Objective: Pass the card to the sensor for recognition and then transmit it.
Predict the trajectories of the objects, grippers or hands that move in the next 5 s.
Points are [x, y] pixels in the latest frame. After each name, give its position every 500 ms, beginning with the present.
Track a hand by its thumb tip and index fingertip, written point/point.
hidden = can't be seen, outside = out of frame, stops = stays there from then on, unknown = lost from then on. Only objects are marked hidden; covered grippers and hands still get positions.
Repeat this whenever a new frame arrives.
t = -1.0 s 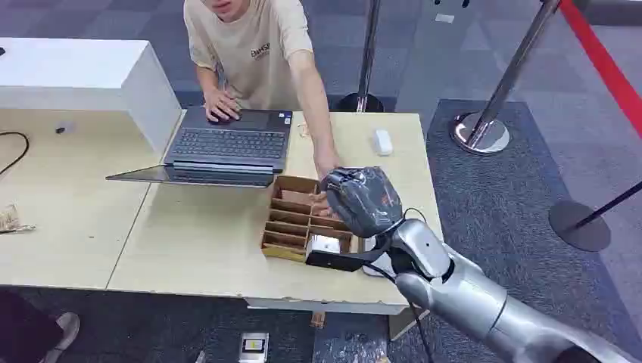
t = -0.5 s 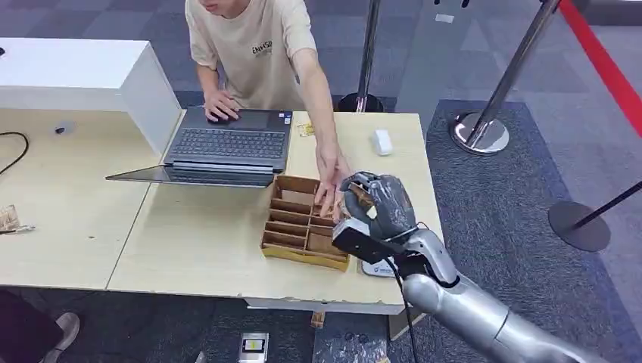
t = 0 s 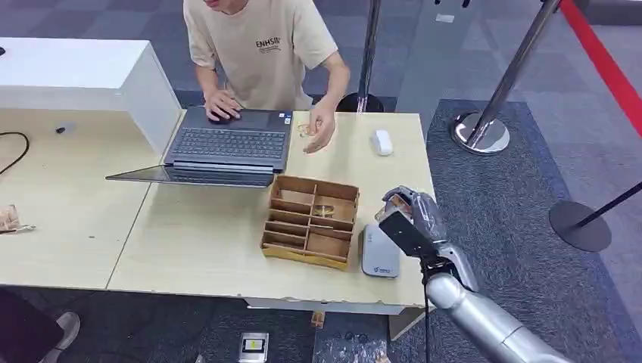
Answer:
orange and white card: [389, 212] [405, 244] [405, 249] [403, 245] [401, 217] [403, 137] hidden hidden [321, 143] stops
yellow patterned card: [310, 129] [311, 130] [312, 140] [313, 141] [313, 141] [313, 141] [313, 141] [313, 141] [314, 141] [320, 143] [320, 143]
human hand on the right: [312, 131]/[305, 151] [307, 128]/[309, 135] [306, 134]/[312, 143] [307, 137]/[313, 144] [314, 134]/[317, 144] [351, 124]/[347, 148] [350, 115]/[356, 130] [328, 124]/[336, 138] [305, 133]/[316, 146] [314, 138]/[320, 146] [313, 138]/[321, 146]
robot hand: [390, 210]/[384, 200] [405, 239]/[401, 226] [411, 241]/[407, 229] [409, 237]/[406, 225] [405, 209]/[402, 197] [400, 134]/[399, 118] [344, 87]/[336, 72] [341, 125]/[349, 88] [337, 163]/[361, 103] [346, 206]/[353, 152] [332, 220]/[336, 181]

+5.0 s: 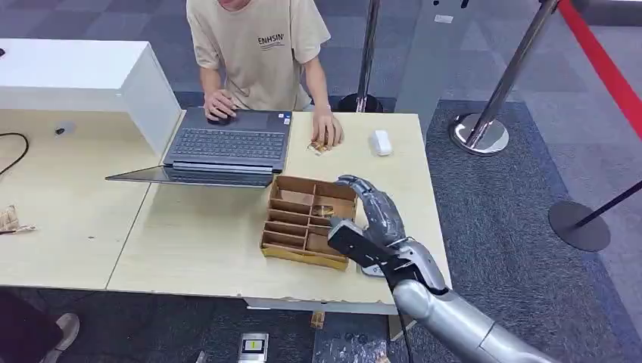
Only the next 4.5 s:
brown card: [326, 231] [326, 231] [326, 231] [326, 231] [326, 231] [325, 231] [324, 231] [321, 205] [311, 140] [303, 98]
human hand on the right: [313, 138]/[321, 146] [313, 138]/[321, 146] [313, 138]/[321, 146] [313, 138]/[321, 146] [313, 138]/[321, 146] [313, 133]/[320, 143] [308, 130]/[311, 141] [301, 128]/[299, 142] [302, 115]/[302, 129] [301, 95]/[307, 107]
robot hand: [332, 220]/[336, 181] [313, 238]/[318, 192] [312, 239]/[313, 226] [316, 243]/[314, 227] [317, 240]/[315, 227] [318, 237]/[318, 227] [320, 234]/[321, 226] [319, 208]/[319, 199] [308, 142]/[307, 130] [298, 97]/[296, 85]

